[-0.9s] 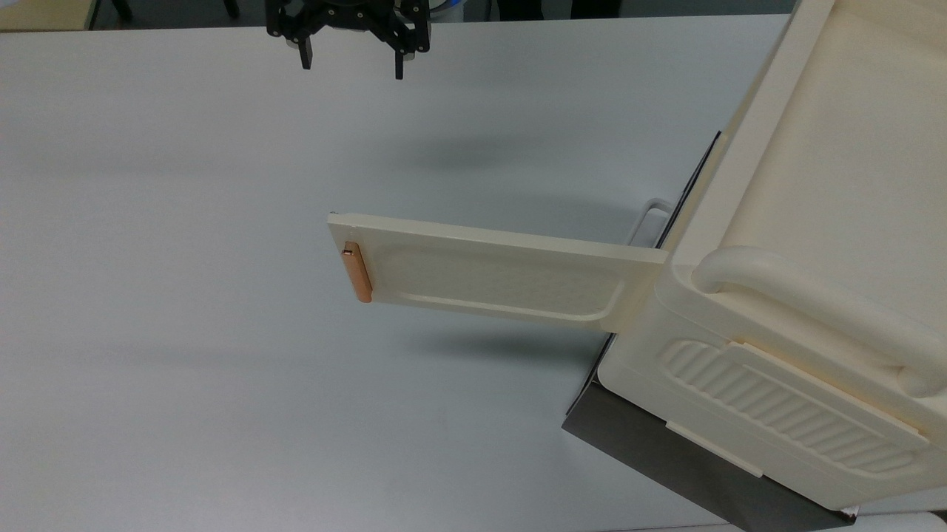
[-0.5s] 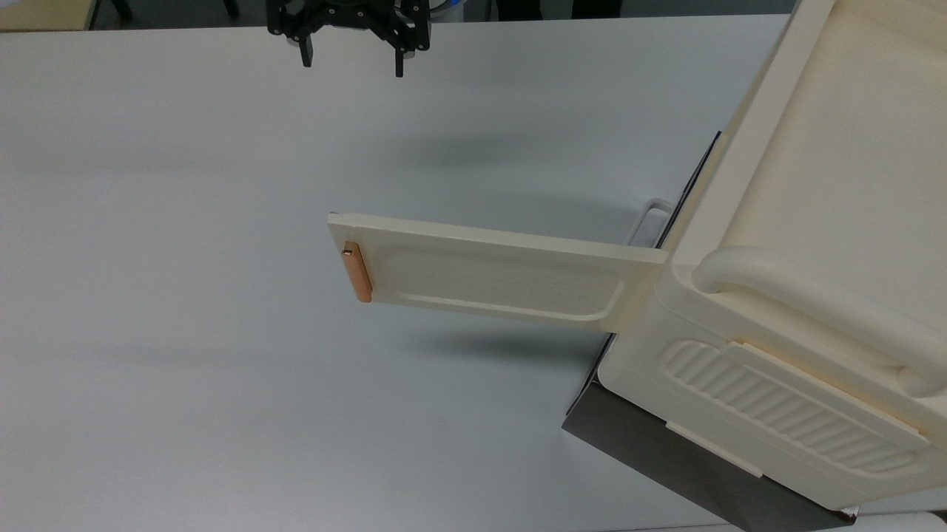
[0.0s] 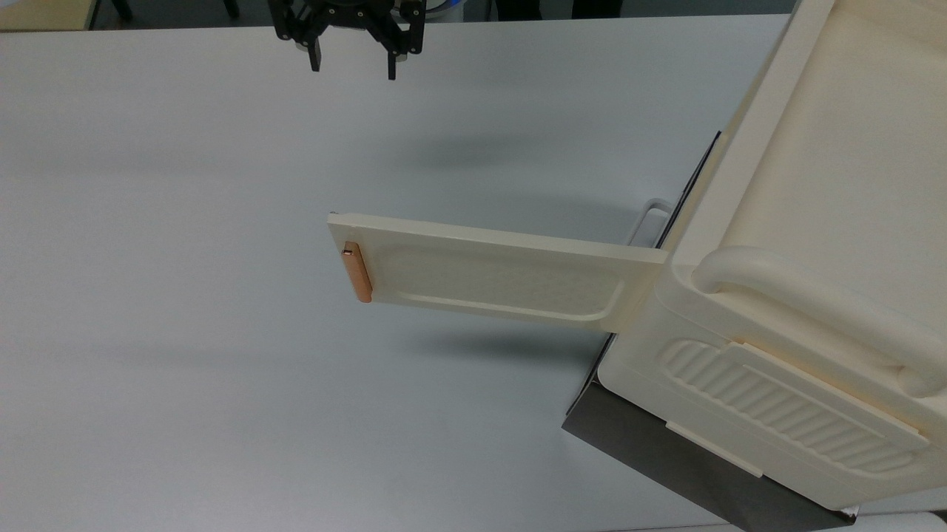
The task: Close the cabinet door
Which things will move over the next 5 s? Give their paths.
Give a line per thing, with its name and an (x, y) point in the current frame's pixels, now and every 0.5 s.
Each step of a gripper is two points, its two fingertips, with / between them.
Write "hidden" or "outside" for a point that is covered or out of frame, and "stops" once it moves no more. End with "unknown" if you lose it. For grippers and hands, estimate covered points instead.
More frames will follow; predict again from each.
cream cabinet door with orange handle: (496, 273) (496, 273) (496, 273) (496, 273) (496, 273) (496, 273) (496, 273) (507, 246) (536, 207) (581, 189) (688, 186)
gripper: (319, 66)/(391, 74) (353, 75)/(357, 76) (346, 87)/(347, 88) (327, 121)/(328, 121) (305, 137)/(306, 137) (325, 186)/(326, 186) (375, 239)/(376, 239) (385, 230)/(386, 230) (410, 207)/(411, 207) (553, 128)/(554, 127) (596, 108)/(597, 108)

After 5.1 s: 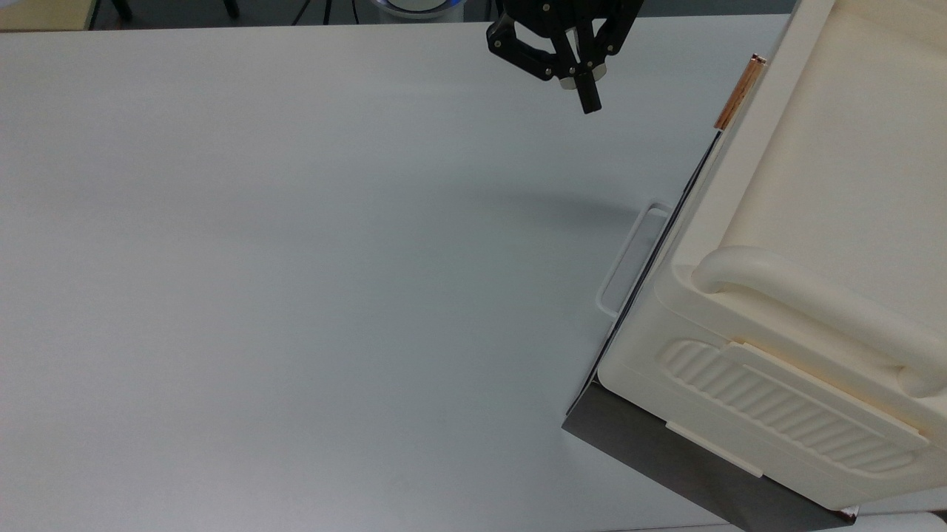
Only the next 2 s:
gripper: (594, 108)/(595, 108) (531, 120)/(532, 120) (401, 118)/(402, 118) (335, 108)/(350, 110) (306, 74)/(386, 86)

